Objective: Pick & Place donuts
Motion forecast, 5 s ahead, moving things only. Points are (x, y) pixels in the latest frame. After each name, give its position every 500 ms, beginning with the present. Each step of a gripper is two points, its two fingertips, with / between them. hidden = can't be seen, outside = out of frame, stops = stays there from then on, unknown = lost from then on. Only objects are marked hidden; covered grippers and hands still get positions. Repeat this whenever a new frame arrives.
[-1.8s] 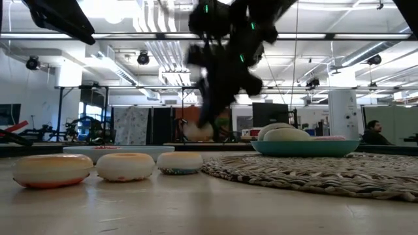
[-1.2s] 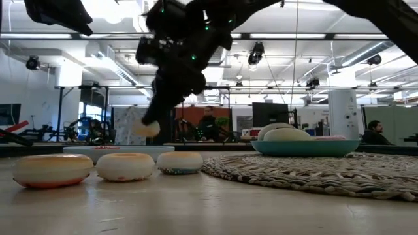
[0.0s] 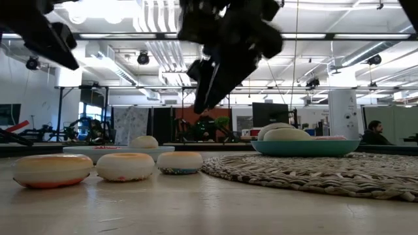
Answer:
red frosted donut: (53, 171) (53, 171) (50, 171) (59, 112) (88, 55) (119, 42) (138, 46) (145, 60) (150, 86) (146, 132) (150, 138)
robot's left gripper: (74, 64)/(64, 54) (55, 91)/(21, 83) (59, 149)/(22, 161) (38, 147)/(38, 148) (97, 40)/(97, 40) (123, 37)/(123, 37) (143, 39)/(143, 39) (144, 43)/(144, 43) (133, 72)/(137, 61) (113, 61)/(117, 51) (105, 68)/(109, 59)
robot's right gripper: (208, 106)/(197, 111) (229, 104)/(214, 109) (250, 97)/(233, 101) (240, 79)/(226, 86) (171, 34)/(168, 43) (146, 26)/(148, 36) (144, 39)/(146, 47) (147, 50)/(149, 53) (155, 86)/(155, 87) (149, 137)/(151, 139) (152, 140)/(160, 144)

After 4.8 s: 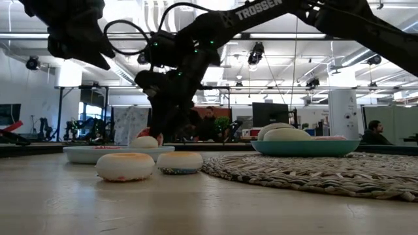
blue sprinkled donut: (180, 163) (180, 163) (180, 163) (180, 163) (180, 163) (175, 153) (153, 107) (136, 57) (133, 52) (131, 46) (128, 55)
robot's left gripper: (109, 65)/(114, 56) (100, 68)/(103, 59) (94, 65)/(97, 57) (96, 67)/(100, 58) (97, 71)/(100, 63) (97, 72)/(100, 64) (96, 67)/(97, 59) (117, 48)/(119, 47) (122, 40)/(129, 38) (127, 45)/(135, 45) (130, 48)/(136, 48)
robot's right gripper: (151, 139)/(156, 142) (158, 139)/(166, 141) (188, 113)/(183, 116) (217, 129)/(196, 126) (200, 150)/(186, 145) (190, 171)/(183, 166) (151, 101)/(151, 101) (135, 52)/(135, 53) (134, 48)/(134, 49) (132, 42)/(132, 42) (133, 40)/(133, 40)

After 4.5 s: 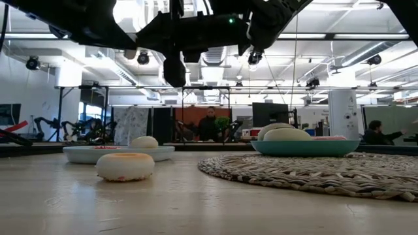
blue sprinkled donut: (131, 46) (128, 55) (124, 64) (120, 77) (117, 108) (114, 139) hidden hidden hidden hidden hidden
robot's left gripper: (127, 45)/(135, 45) (130, 48)/(136, 48) (134, 52)/(134, 52) (113, 86)/(113, 86) (105, 123)/(105, 123) (107, 143)/(107, 143) (108, 147)/(107, 148) (115, 129)/(110, 131) (104, 79)/(97, 77) (91, 72)/(87, 67) (97, 65)/(94, 60)
robot's right gripper: (132, 42)/(132, 42) (133, 40)/(133, 40) (133, 45)/(134, 52) (187, 52)/(199, 67) (200, 55)/(212, 69) (200, 53)/(212, 68) (201, 56)/(213, 70) (201, 55)/(213, 70) (217, 56)/(212, 70) (162, 109)/(147, 118) (134, 126)/(126, 129)

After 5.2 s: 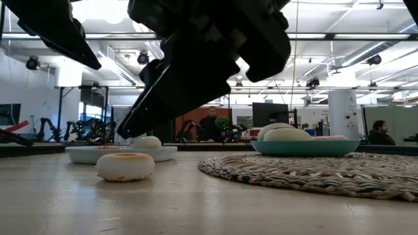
white sprinkled donut: (125, 167) (133, 165) (136, 151) (138, 103) (143, 55) (139, 48) (138, 47) (120, 81) (99, 124) (95, 140) (96, 145)
robot's left gripper: (98, 64)/(95, 60) (97, 66)/(94, 62) (97, 66)/(94, 61) (96, 49)/(93, 42) (122, 43)/(125, 42) (135, 36)/(140, 36) (135, 39)/(140, 42) (126, 65)/(126, 65) (97, 122)/(97, 122) (89, 147)/(89, 147) (91, 138)/(88, 140)
robot's right gripper: (130, 132)/(123, 134) (129, 170)/(126, 165) (139, 172)/(139, 172) (125, 74)/(125, 74) (146, 47)/(146, 47) (147, 46)/(147, 46) (144, 41)/(144, 41) (147, 67)/(151, 77) (181, 51)/(192, 66) (184, 58)/(195, 74) (185, 60)/(196, 76)

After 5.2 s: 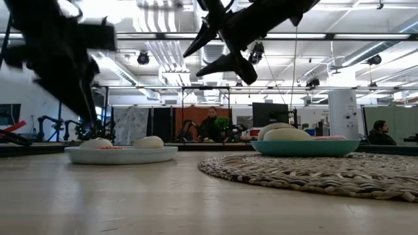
robot's left gripper: (91, 119)/(87, 121) (129, 29)/(130, 18) outside (110, 3)/outside (107, 58)/(106, 48) (106, 77)/(108, 67) (109, 59)/(104, 51) (105, 66)/(99, 59) (106, 70)/(100, 62) stops
robot's right gripper: (184, 57)/(195, 74) (254, 21)/(258, 38) outside outside (343, 22)/(334, 36) (342, 44)/(333, 55) (342, 43)/(333, 55) (342, 44)/(333, 55) (342, 44)/(334, 54) (349, 36)/(338, 44) (349, 46)/(337, 54)

